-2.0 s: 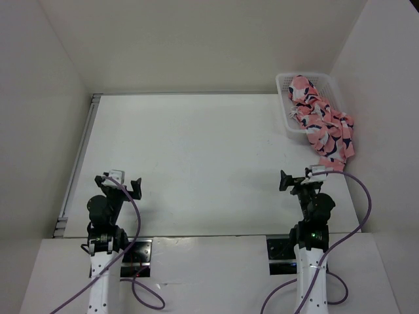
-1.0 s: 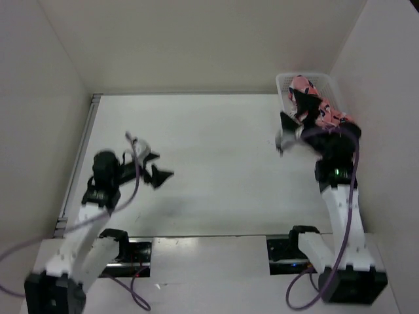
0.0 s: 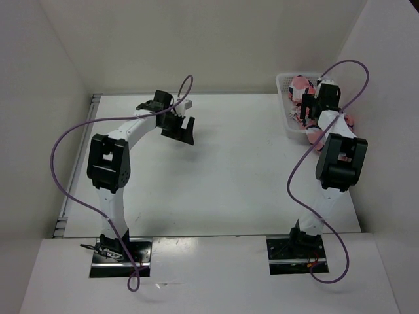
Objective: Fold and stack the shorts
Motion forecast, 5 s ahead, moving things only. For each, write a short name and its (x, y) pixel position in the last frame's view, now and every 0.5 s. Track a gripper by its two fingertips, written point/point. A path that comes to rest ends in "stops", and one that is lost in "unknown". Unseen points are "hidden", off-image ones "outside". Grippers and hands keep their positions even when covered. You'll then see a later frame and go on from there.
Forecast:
pink shark-print shorts: (323, 123) (320, 120) (304, 106) (267, 86) (237, 107) (232, 136) (234, 136) (233, 136) (229, 136) (209, 100) (199, 120)
robot's left gripper: (178, 139)/(193, 143) (179, 140)/(193, 144) (176, 126)/(192, 132) (151, 114)/(170, 120) (143, 106)/(162, 110) (199, 167)/(212, 180) (190, 155)/(205, 167) (200, 166)/(200, 166) (197, 168)/(197, 168) (147, 88)/(147, 88) (138, 142)/(138, 142)
robot's right gripper: (306, 115)/(326, 116) (317, 116)/(317, 116) (314, 67)/(314, 67) outside (231, 41)/(231, 41) (244, 132)/(245, 133) (253, 134)/(272, 136) (238, 142)/(254, 134) (242, 146)/(242, 146) (236, 43)/(236, 43) (250, 137)/(250, 137)

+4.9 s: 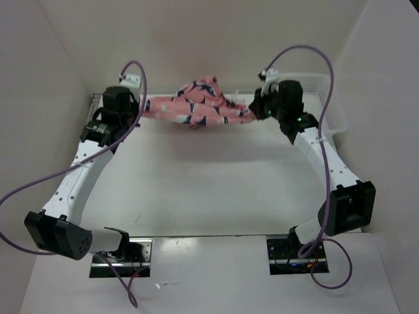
pink shark-print shorts: (198, 106) (202, 166) (202, 167) (196, 165) (192, 167) (195, 174) (193, 176) (185, 178) (182, 177) stops
robot's left gripper: (131, 114)/(131, 114) (144, 180)/(157, 185) (157, 138)/(172, 143) (163, 148)/(163, 148) (146, 170)/(161, 175) (163, 129)/(177, 133) (168, 144)/(168, 144) (149, 179)/(161, 182) (144, 114)/(159, 117) (151, 144)/(153, 145) (131, 155)/(136, 156)
robot's right gripper: (251, 106)/(251, 106) (246, 159)/(260, 148) (228, 138)/(243, 131) (228, 134)/(228, 134) (248, 125)/(248, 125) (242, 130)/(242, 130) (245, 131)/(245, 131) (240, 141)/(240, 141) stops

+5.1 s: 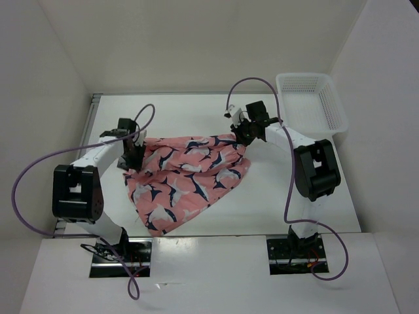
pink shark-print shorts: (181, 178) (181, 178) (181, 178) (181, 175) (191, 137) (206, 132) (206, 155) (206, 162) (204, 146) (213, 155) (210, 174)
robot's left gripper: (129, 170)/(138, 172) (124, 135)/(138, 137) (130, 142)/(145, 145) (141, 145)/(141, 145) (151, 55)/(151, 55) (155, 84)/(155, 84) (147, 148)/(147, 148) (147, 169)/(147, 169) (142, 114)/(142, 114) (158, 153)/(158, 153) (152, 177)/(152, 177)
robot's right gripper: (237, 141)/(237, 141) (235, 141)/(235, 141) (234, 140)/(234, 140) (234, 138)/(234, 138) (249, 106)/(249, 106) (257, 102)/(257, 102) (256, 132)/(256, 132) (257, 150)/(257, 150) (252, 113)/(252, 113) (254, 128)/(254, 128) (256, 165)/(256, 165)

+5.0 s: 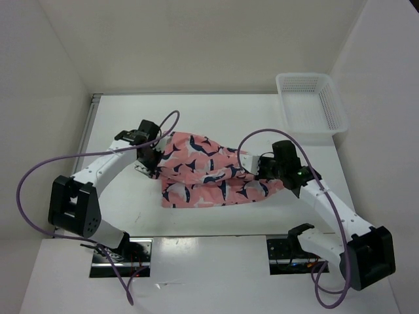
pink shark-print shorts: (209, 175) (213, 173) (198, 148) (193, 143) (191, 164) (191, 58) (152, 84) (194, 163) (192, 157) (204, 151) (208, 156)
robot's left gripper: (152, 176)/(152, 176) (151, 134)/(151, 134) (102, 39)/(102, 39) (129, 135)/(129, 135) (139, 129)/(139, 129) (95, 20)/(95, 20) (95, 50)/(95, 50) (123, 166)/(123, 166) (147, 109)/(147, 109) (183, 95)/(183, 95) (171, 97)/(188, 102)
robot's right gripper: (256, 165)/(256, 165) (238, 142)/(238, 142) (244, 41)/(244, 41) (235, 155)/(235, 155) (218, 151)/(218, 151) (242, 1)/(242, 1) (228, 88)/(228, 88) (235, 170)/(235, 170) (249, 170)/(249, 170) (264, 165)/(264, 165) (265, 156)/(282, 148)

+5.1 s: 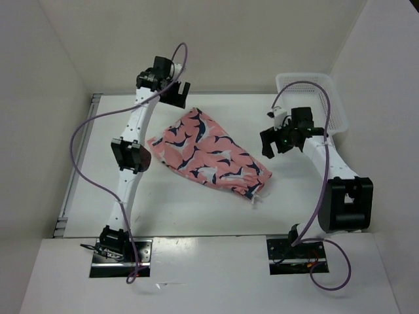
pink shark-print shorts: (208, 157) (207, 158) (200, 150) (191, 141) (191, 141) (191, 141) (193, 143) (199, 145) (204, 146) stops
robot's left gripper: (166, 103)/(184, 107) (154, 144)/(172, 147) (150, 156)/(160, 158) (138, 163)/(154, 165) (133, 165)/(150, 167) (132, 165)/(148, 167) (137, 169)/(143, 170) (141, 130)/(157, 132) (202, 144)/(214, 150) (201, 136)/(213, 142) (161, 149)/(175, 152)
robot's right gripper: (262, 154)/(279, 145) (254, 187)/(264, 175) (251, 160)/(251, 160) (239, 122)/(257, 118) (236, 137)/(252, 145) (240, 150)/(246, 154) (247, 153)/(247, 153) (260, 138)/(260, 138) (262, 134)/(262, 134) (264, 129)/(264, 129) (252, 116)/(252, 116)

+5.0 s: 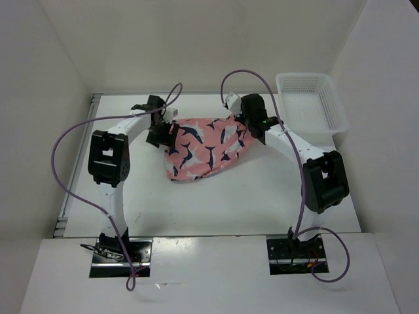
pink shark-print shorts: (205, 147) (195, 147) (192, 149) (192, 150) (192, 150) (191, 150) (191, 148) (191, 151) stops
robot's left gripper: (160, 147)/(174, 150) (174, 149)/(174, 149) (173, 149)/(175, 149) (153, 136)/(167, 137) (171, 132)/(185, 135) (176, 147)/(181, 148) (179, 128)/(179, 128) (172, 138)/(175, 138) (165, 123)/(178, 126) (165, 154)/(179, 158) (173, 161)/(175, 162)
robot's right gripper: (254, 117)/(254, 117) (194, 131)/(194, 131) (171, 164)/(173, 153) (169, 148)/(173, 133) (192, 168)/(195, 156) (200, 174)/(202, 162) (206, 169)/(206, 169) (205, 171)/(206, 165) (191, 155)/(196, 141) (207, 119)/(221, 113) (208, 125)/(212, 124)

